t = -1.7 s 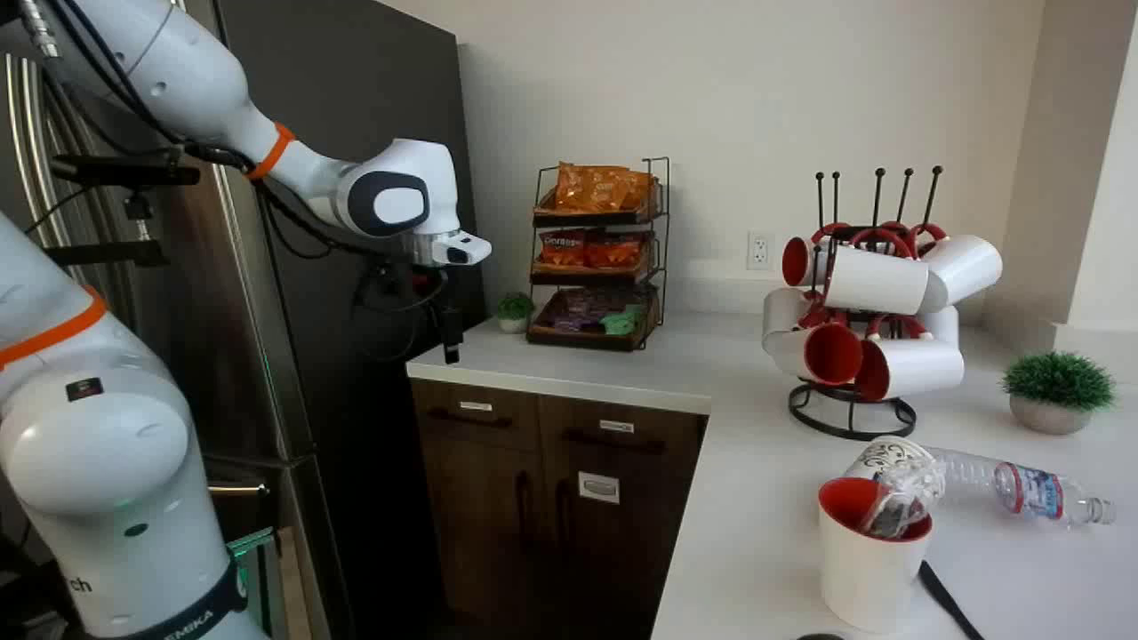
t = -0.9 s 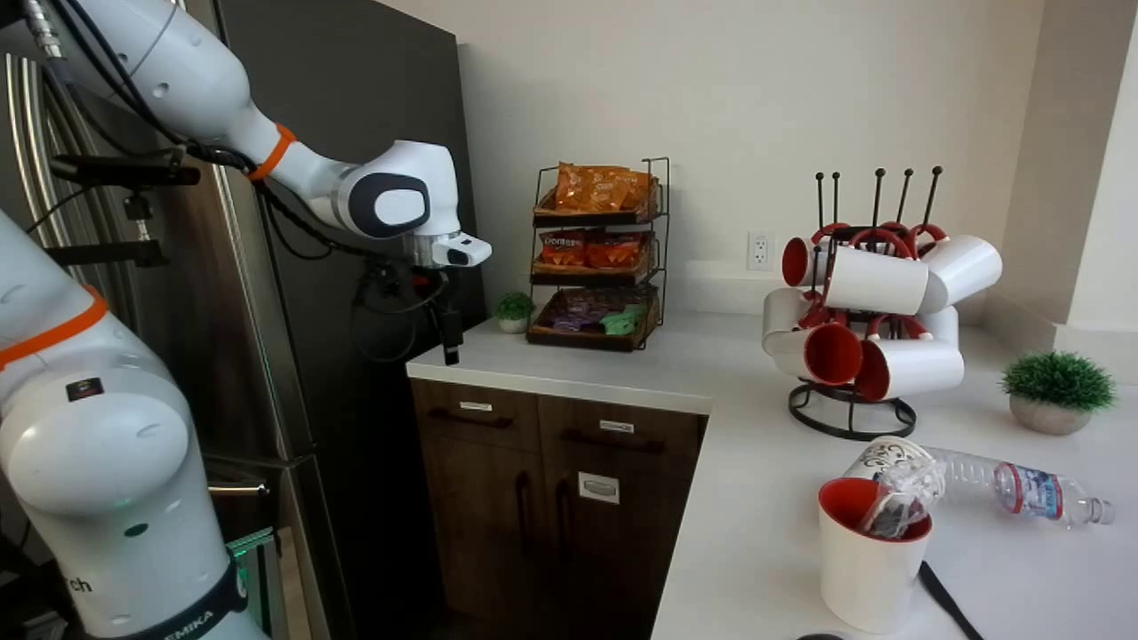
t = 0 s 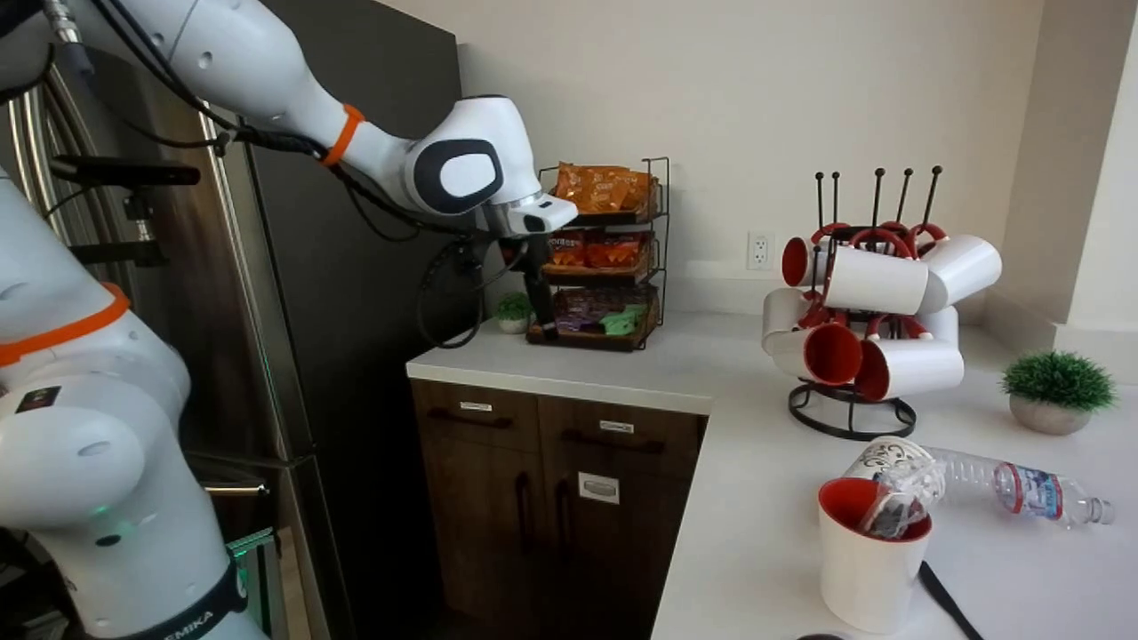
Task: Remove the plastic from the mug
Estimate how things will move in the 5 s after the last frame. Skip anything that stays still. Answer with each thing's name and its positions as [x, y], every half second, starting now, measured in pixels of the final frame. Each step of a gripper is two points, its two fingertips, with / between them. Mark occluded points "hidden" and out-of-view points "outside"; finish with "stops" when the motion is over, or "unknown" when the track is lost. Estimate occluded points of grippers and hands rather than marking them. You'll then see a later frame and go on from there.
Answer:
clear plastic cutlery packet: [894, 510] [894, 510] [894, 510] [894, 510] [899, 516] [905, 523] [911, 512] [920, 450] [929, 388] [888, 344] [773, 344]
gripper: [554, 340]/[547, 317] [650, 348]/[654, 319] [669, 369]/[677, 338] [712, 373]/[727, 336] [804, 425]/[827, 380] [877, 494]/[908, 443] [916, 539]/[943, 501] [932, 531]/[937, 524] [954, 432]/[959, 426] [914, 318]/[919, 312] [769, 356]/[774, 351]

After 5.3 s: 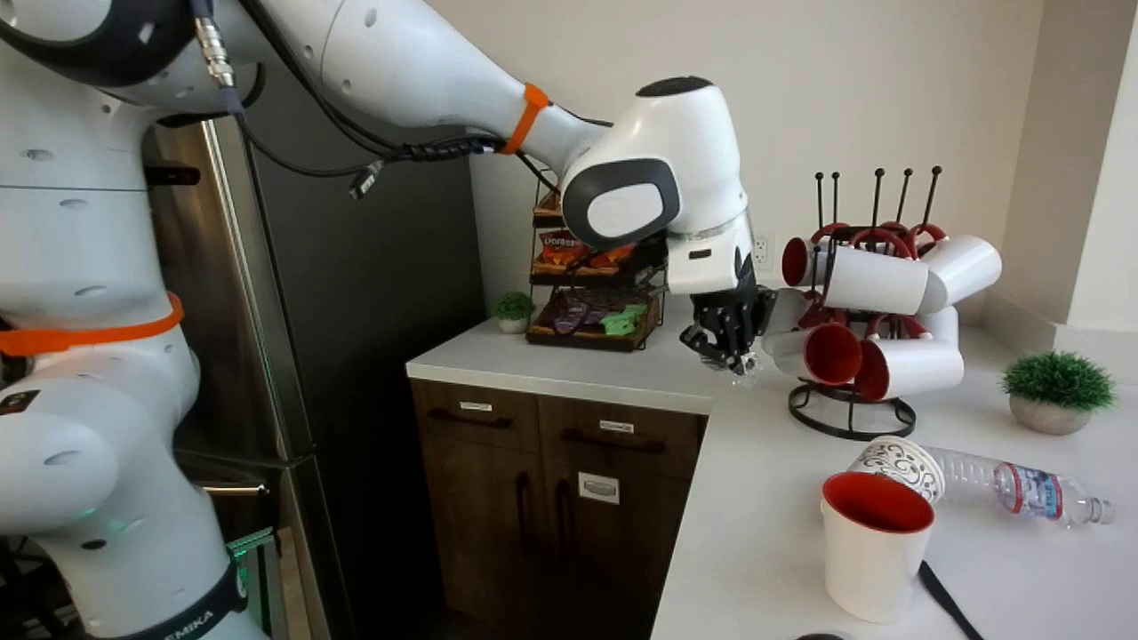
clear plastic cutlery packet: [722, 350] [740, 388] [768, 427] [781, 455] stops
gripper: [738, 373]/[743, 369] [747, 398]/[754, 395] [771, 436]/[777, 434] [771, 463]/[797, 450] [758, 453]/[808, 415] [706, 376]/[744, 337] [644, 352]/[672, 317] stops

